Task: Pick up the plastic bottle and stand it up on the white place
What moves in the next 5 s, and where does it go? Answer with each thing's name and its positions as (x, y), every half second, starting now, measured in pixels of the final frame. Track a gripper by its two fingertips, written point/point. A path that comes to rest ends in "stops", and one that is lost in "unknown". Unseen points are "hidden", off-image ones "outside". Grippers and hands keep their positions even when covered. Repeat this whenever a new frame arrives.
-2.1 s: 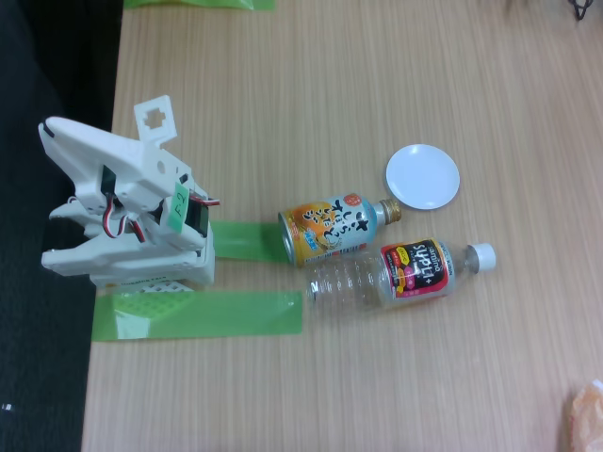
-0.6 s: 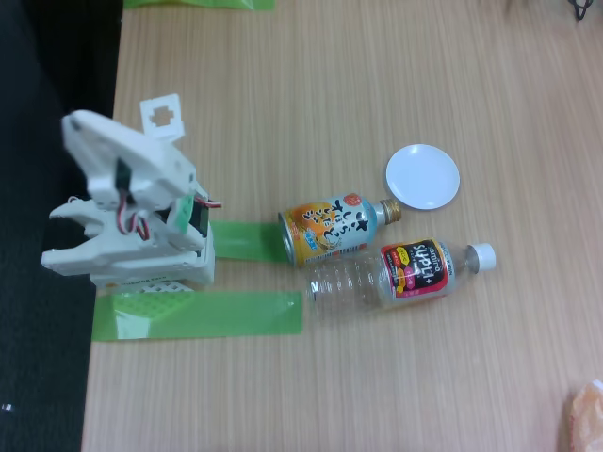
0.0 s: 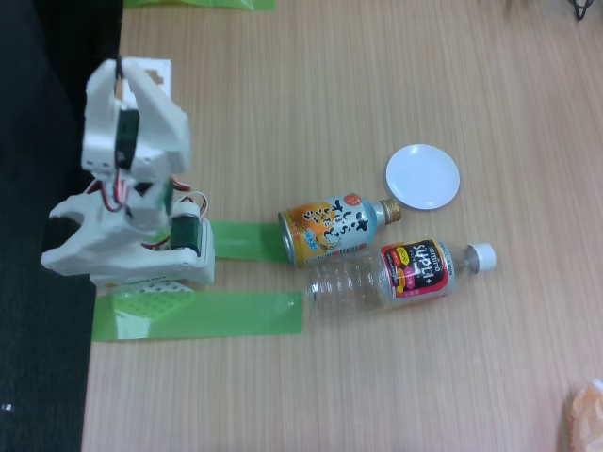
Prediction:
gripper: (115, 59)/(115, 59) (97, 26)/(97, 26) (96, 26)/(96, 26) (99, 27)/(99, 27) outside outside (387, 3)/(387, 3) (467, 83)/(467, 83) (563, 111)/(563, 111) (571, 113)/(571, 113) (579, 171)/(583, 147)

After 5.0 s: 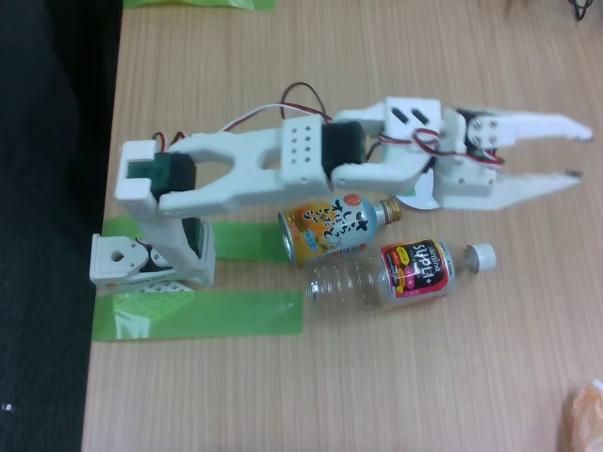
gripper: (579, 171)/(583, 147) (536, 232)/(542, 212) (511, 256)/(523, 214) (503, 278)/(505, 237) (463, 275)/(462, 235) (477, 264)/(475, 224) (487, 261)/(483, 224) (488, 274)/(484, 238) (484, 287)/(482, 251) (498, 286)/(495, 250) (497, 287)/(494, 250)

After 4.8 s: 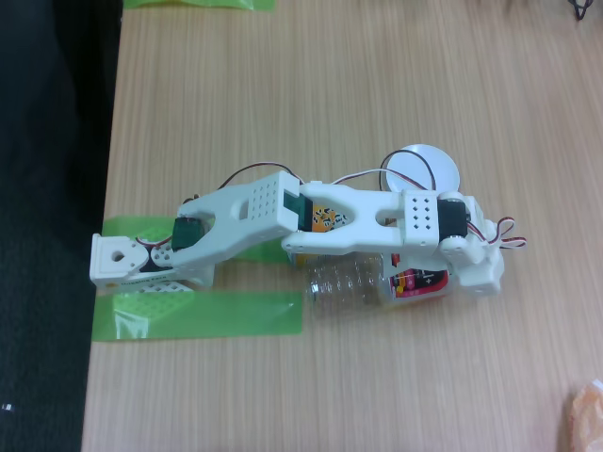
clear plastic bottle with white cap: (396, 275) (394, 278) (395, 278) (412, 272) (420, 265) (427, 254) (443, 236) (451, 210) (444, 162) (438, 114) (437, 83)
gripper: (498, 286)/(495, 250) (484, 287)/(482, 266) (484, 282)/(482, 263) (508, 274)/(506, 254) (509, 262)/(507, 241) (522, 240)/(520, 217) (529, 218)/(527, 193) (527, 176)/(527, 148) (507, 105)/(503, 77) (500, 85)/(494, 57) outside

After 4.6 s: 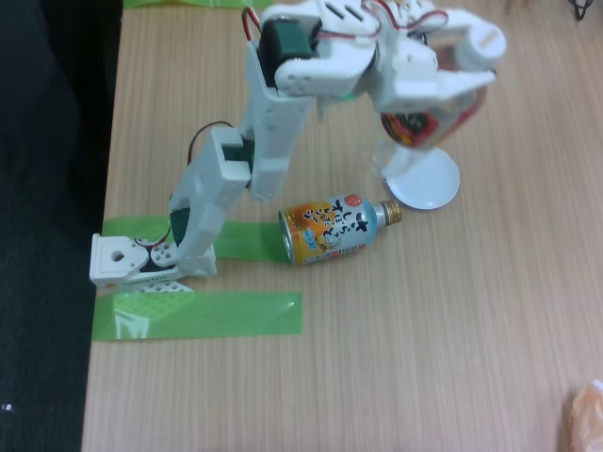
clear plastic bottle with white cap: (436, 105) (437, 78) (437, 51) (456, 117) (454, 125) (448, 131) (438, 135) (431, 124) (437, 121) (441, 131) (449, 142)
gripper: (492, 69)/(487, 41) outside (480, 8)/outside (501, 99)/(494, 73) (493, 86)/(483, 61) (482, 92)/(472, 69) (473, 94)/(463, 72) (470, 88)/(460, 66) (473, 82)/(462, 60) (477, 90)/(467, 68) (488, 108)/(479, 86)

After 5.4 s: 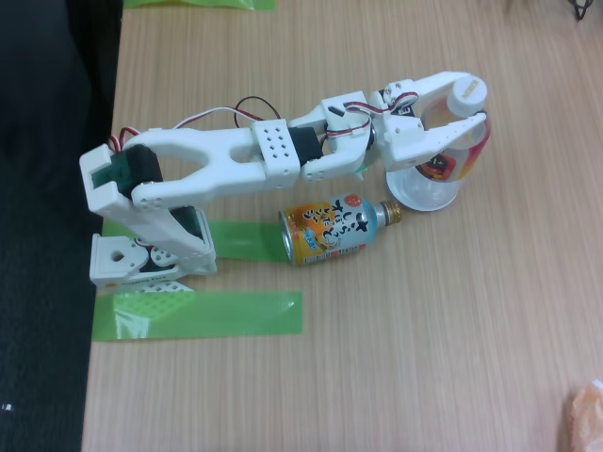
clear plastic bottle with white cap: (449, 142) (447, 139) (442, 140) (438, 140) (446, 134) (450, 130) (448, 133) (445, 137) (443, 139) (443, 139) (439, 133)
gripper: (487, 108)/(478, 85) (484, 101)/(474, 79) (477, 109)/(468, 87) (467, 111)/(458, 89) (475, 106)/(466, 84) (486, 93)/(476, 71) (484, 97)/(474, 75) (484, 97)/(474, 75) (479, 106)/(470, 84) (479, 106)/(470, 84) (475, 98)/(465, 76)

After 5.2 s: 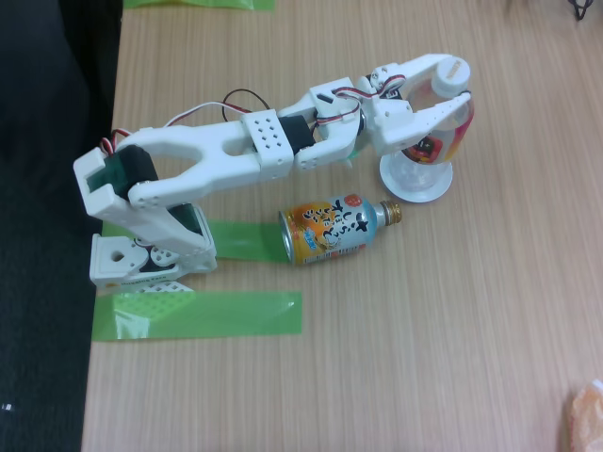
gripper: (472, 89)/(461, 68) (473, 91)/(459, 61) (472, 91)/(456, 55) (465, 69)/(446, 31) (437, 54)/(416, 5) (378, 79)/(344, 25) (306, 68)/(259, 30) (272, 86)/(219, 61) (158, 99)/(154, 99) (51, 128)/(51, 128) (42, 133)/(42, 133)

